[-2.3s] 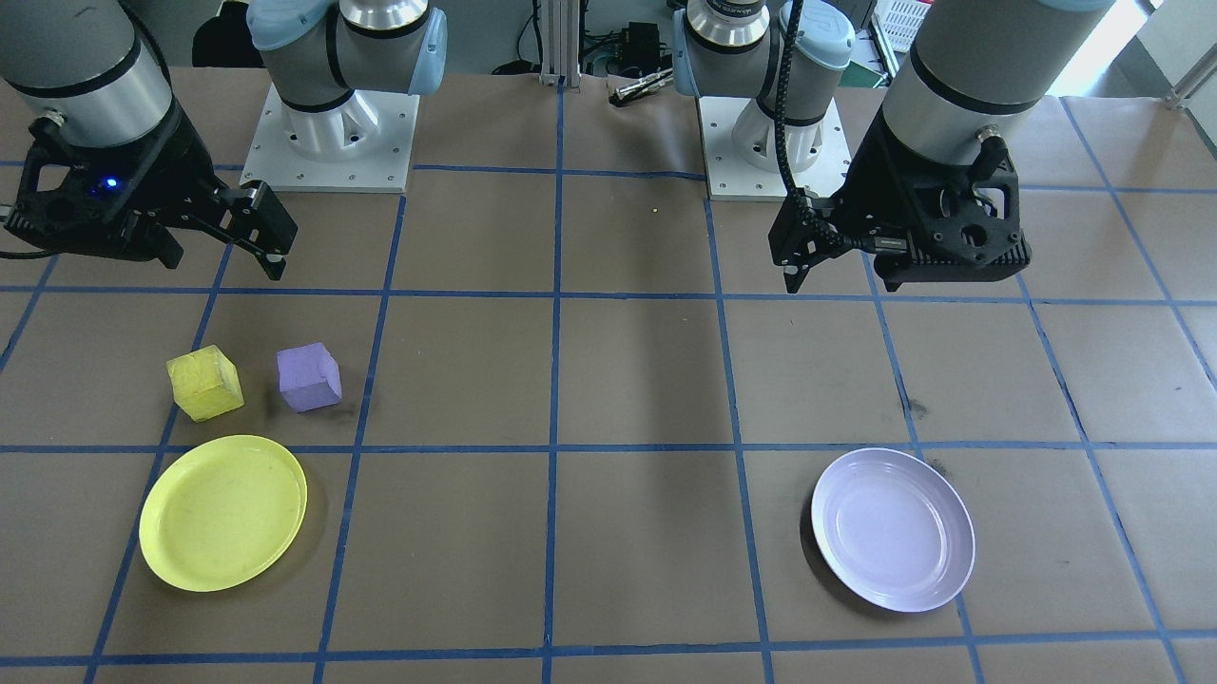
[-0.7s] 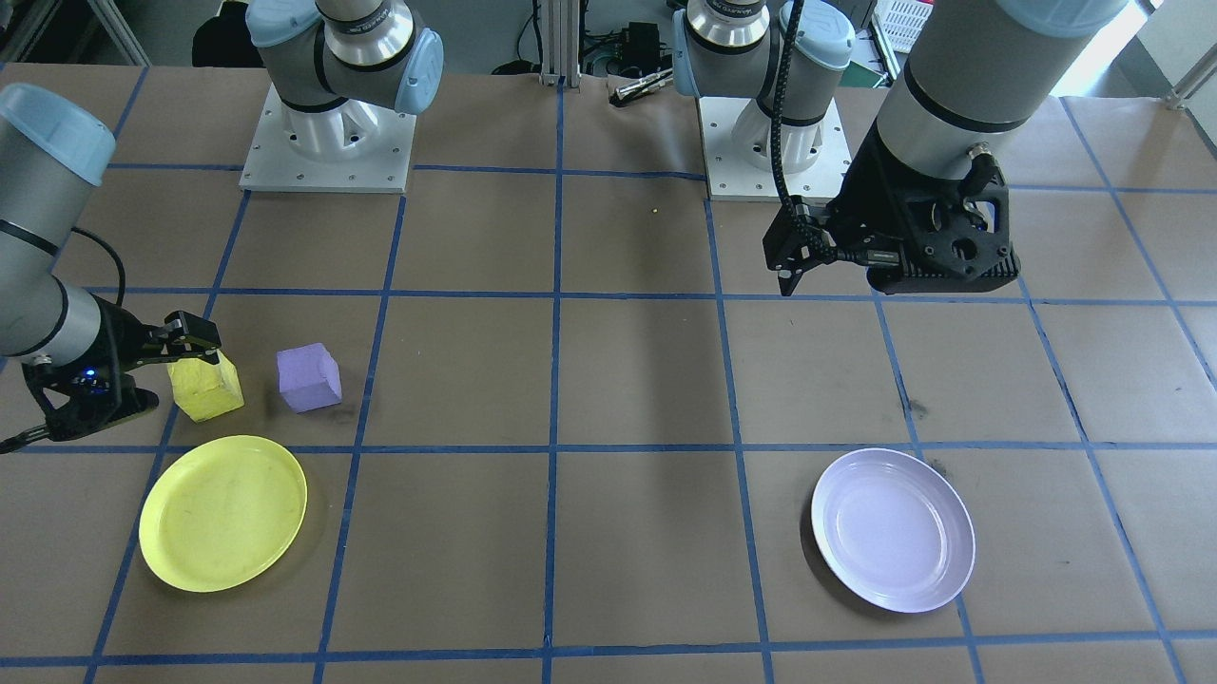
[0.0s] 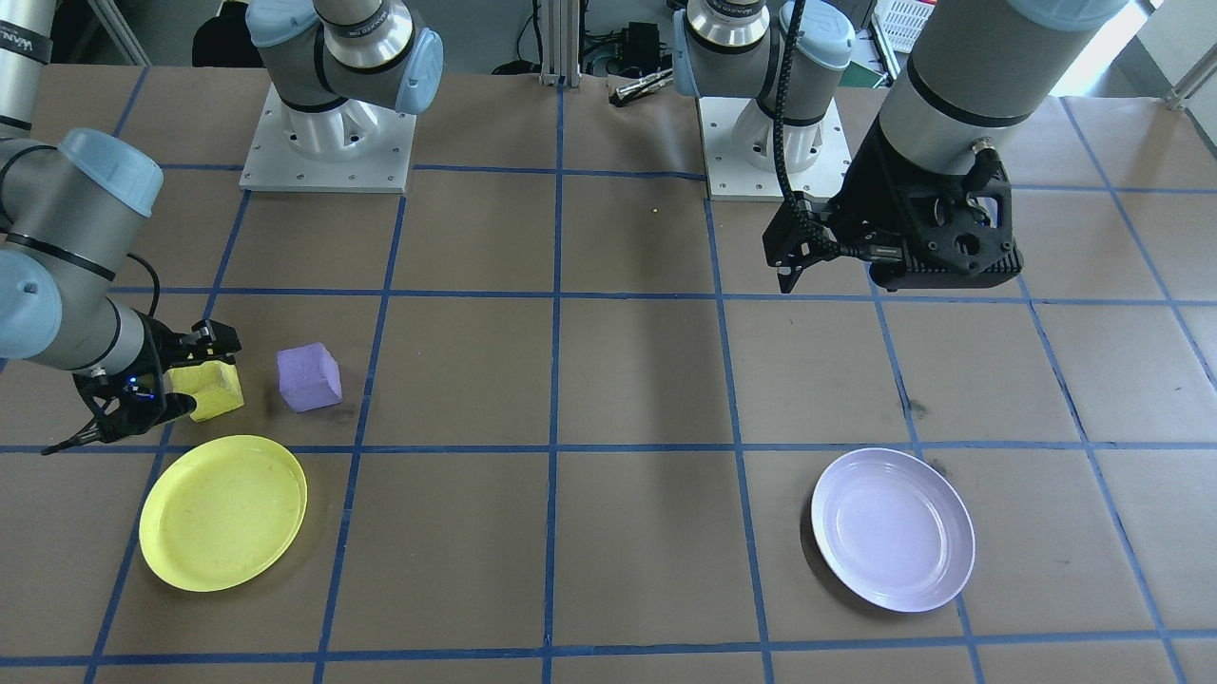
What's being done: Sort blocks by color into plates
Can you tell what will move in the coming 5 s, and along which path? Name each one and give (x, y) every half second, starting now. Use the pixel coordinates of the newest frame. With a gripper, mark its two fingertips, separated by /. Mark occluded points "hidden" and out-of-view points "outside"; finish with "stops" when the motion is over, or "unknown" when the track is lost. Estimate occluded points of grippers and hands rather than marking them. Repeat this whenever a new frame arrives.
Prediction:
yellow block: (205, 382) (207, 383) (208, 385) (193, 396) (156, 434) (171, 482) (193, 497) (217, 504) (226, 507) stops
left gripper: (232, 357)/(186, 407) (233, 363)/(190, 409) (233, 368)/(193, 412) (217, 382)/(174, 422) (181, 419)/(124, 458) (195, 468)/(132, 508) (213, 457)/(140, 499) (232, 433)/(149, 478) (262, 410)/(184, 456) (298, 388)/(237, 435) (334, 365)/(291, 413)

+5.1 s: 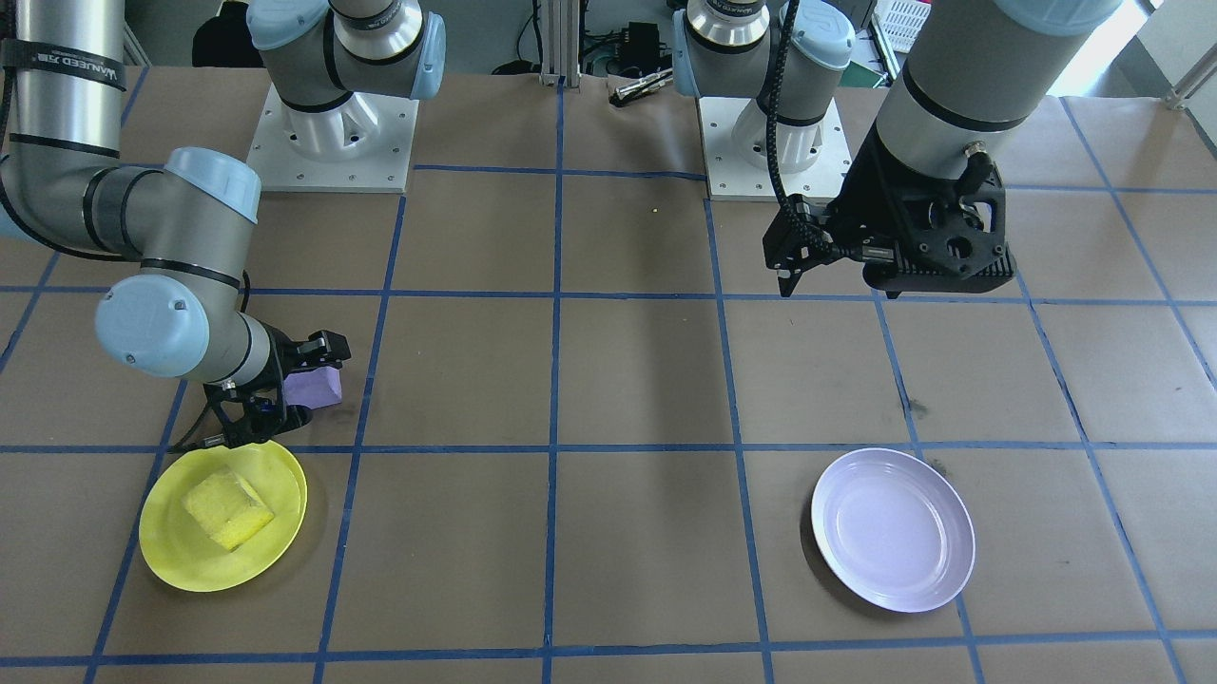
purple block: (308, 376) (363, 373) (417, 371) (479, 369) (558, 370) (632, 371) (637, 377) (641, 384) stops
left gripper: (338, 363)/(297, 410) (389, 361)/(346, 401) (439, 359)/(395, 391) (499, 358)/(453, 383) (579, 361)/(533, 380) (649, 363)/(602, 378) (568, 361)/(505, 383) (487, 360)/(408, 388) (425, 354)/(333, 385) (396, 339)/(298, 369) (368, 324)/(262, 352)
right gripper: (785, 296)/(892, 298) (786, 296)/(893, 298) (787, 296)/(893, 298) (787, 296)/(893, 298) (786, 294)/(892, 298) (784, 293)/(888, 299) (764, 298)/(861, 305) (743, 303)/(835, 311) (715, 314)/(800, 324) (673, 336)/(749, 349) (631, 359)/(699, 373)

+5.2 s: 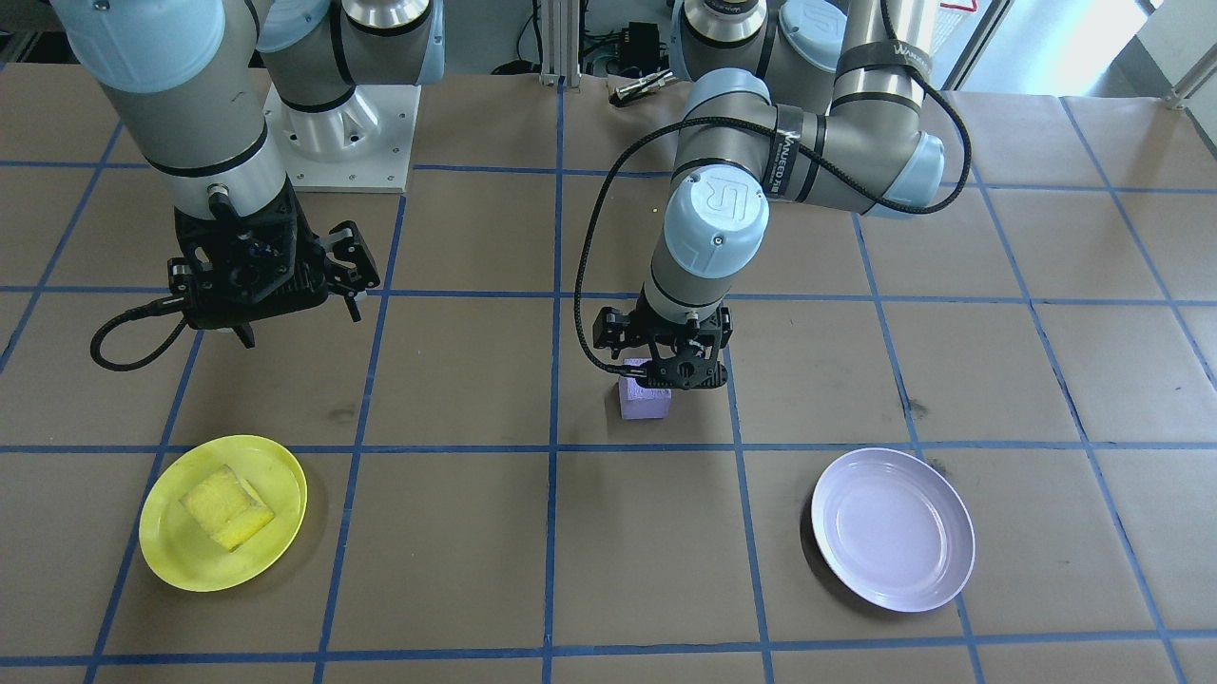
purple block: (645, 388) (645, 388) (645, 388) (645, 388) (722, 393) (811, 423) (861, 468) (905, 511) (905, 528) (905, 545) (905, 551)
right gripper: (616, 367)/(681, 382) (616, 383)/(674, 400) (618, 391)/(671, 408) (620, 391)/(671, 408) (701, 391)/(753, 420) (792, 416)/(843, 458) (841, 461)/(889, 509) (886, 501)/(931, 555) (884, 500)/(943, 554) (883, 498)/(956, 553) (840, 431)/(930, 462)

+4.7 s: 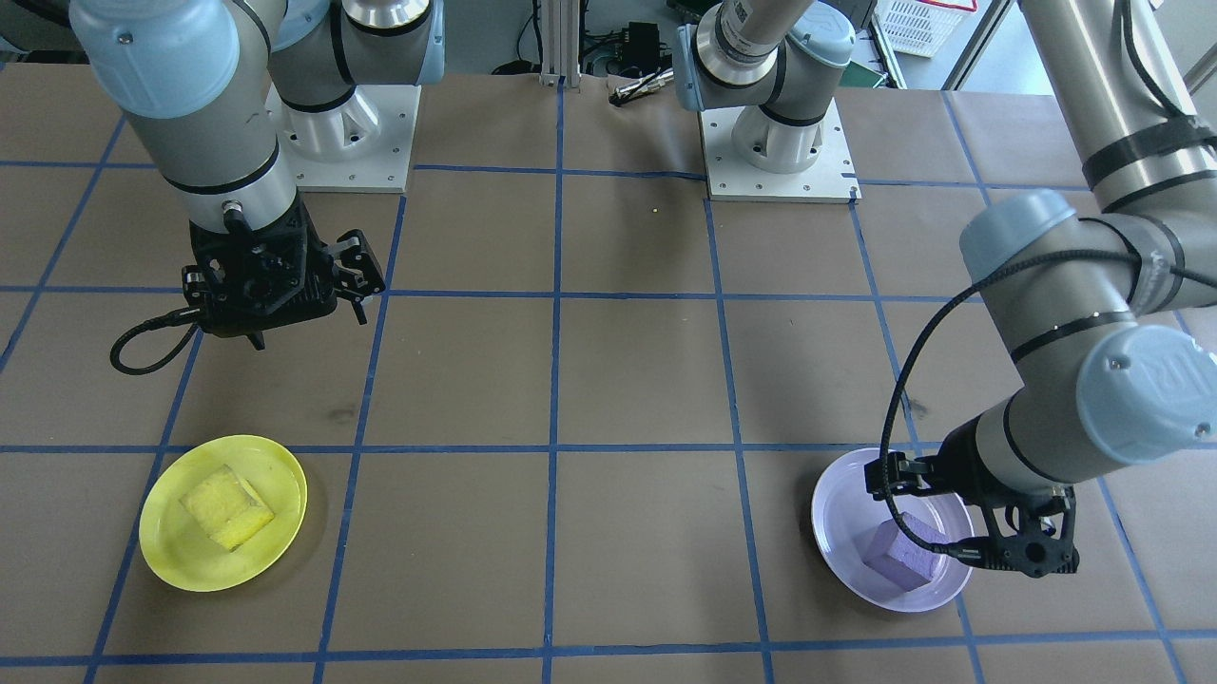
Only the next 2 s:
right gripper: (882, 498)/(960, 553) (815, 393)/(913, 410) (797, 341)/(896, 351) (778, 289)/(880, 293) (764, 253)/(869, 253)

